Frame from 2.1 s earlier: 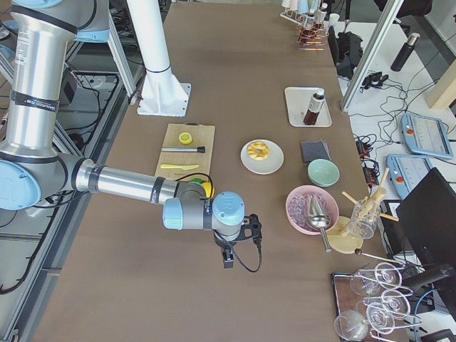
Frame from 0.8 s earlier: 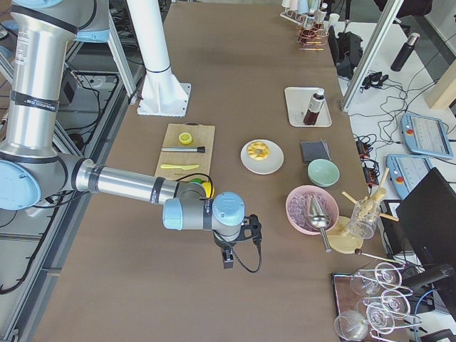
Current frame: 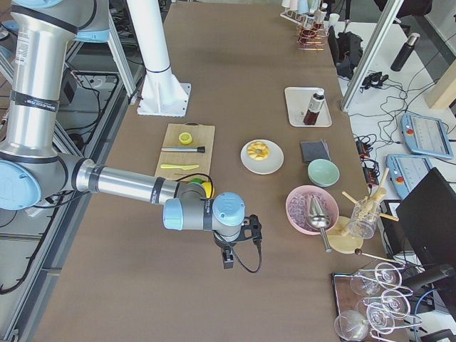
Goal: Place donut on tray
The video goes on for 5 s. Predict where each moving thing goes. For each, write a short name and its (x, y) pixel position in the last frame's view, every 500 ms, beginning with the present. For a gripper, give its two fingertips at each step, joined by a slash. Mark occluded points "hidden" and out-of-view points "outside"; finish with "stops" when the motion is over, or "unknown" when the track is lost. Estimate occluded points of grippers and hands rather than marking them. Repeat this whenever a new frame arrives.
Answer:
white round plate: (262, 157) (262, 157) (262, 157) (262, 157) (262, 157) (262, 157) (262, 157) (262, 157) (262, 157) (262, 152) (262, 142)
robot's left gripper: outside outside outside outside outside outside stops
robot's right gripper: (223, 237)/(227, 262) (225, 235)/(229, 260) (233, 229)/(237, 254) (253, 207)/(259, 230) (261, 170)/(265, 189) (259, 158)/(262, 176) (261, 163)/(261, 179) (260, 166)/(260, 178) (259, 171)/(259, 181) (260, 171)/(260, 171) (264, 144)/(264, 145)

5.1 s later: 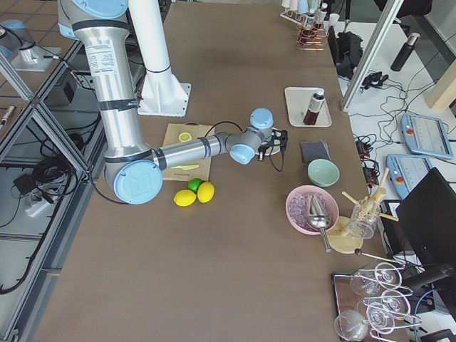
white round plate: (262, 140) (262, 102) (262, 64) (262, 48) (261, 46) (263, 44) (265, 42) (266, 41) stops
yellow glazed donut: hidden hidden (259, 46) (258, 46) (258, 44) (260, 43) (261, 41) (262, 40) stops
robot's left gripper: outside (270, 1)/(270, 1) (269, 11)/(269, 11) (270, 20)/(271, 20) (267, 25)/(268, 25) (264, 31)/(265, 31) stops
robot's right gripper: (265, 139)/(265, 139) (264, 96)/(264, 96) (257, 66)/(256, 66) (253, 57)/(253, 57) (253, 55)/(253, 55) (255, 52)/(255, 53) (256, 52)/(256, 52) (257, 51)/(257, 51) (258, 50)/(258, 51) (258, 50)/(258, 51) (259, 46)/(257, 53)

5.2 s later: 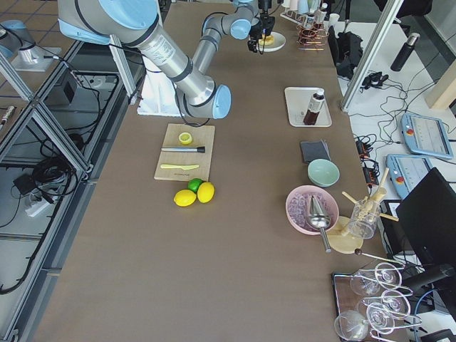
white round plate: (269, 41) (283, 51) (304, 66) (312, 82) (312, 90) (310, 96) (307, 101) stops
yellow glazed donut: (266, 40) (280, 49) (300, 64) (308, 79) (307, 87) (305, 93) (303, 99) stops
robot's left gripper: (264, 35)/(264, 35) (278, 43)/(278, 43) (298, 56)/(298, 56) (307, 72)/(307, 73) (302, 86)/(302, 86) (301, 87)/(303, 89) (299, 66)/(303, 71) (289, 35)/(291, 40) (282, 7)/(281, 12) outside/(265, 0) outside
robot's right gripper: (260, 42)/(256, 52) (262, 42)/(257, 56) (269, 69)/(267, 82) (278, 106)/(281, 120) (279, 139)/(286, 155) (275, 160)/(283, 177) (271, 169)/(278, 187) (264, 195)/(269, 216) (253, 221)/(255, 246) (250, 225)/(251, 250) (250, 225)/(251, 250)

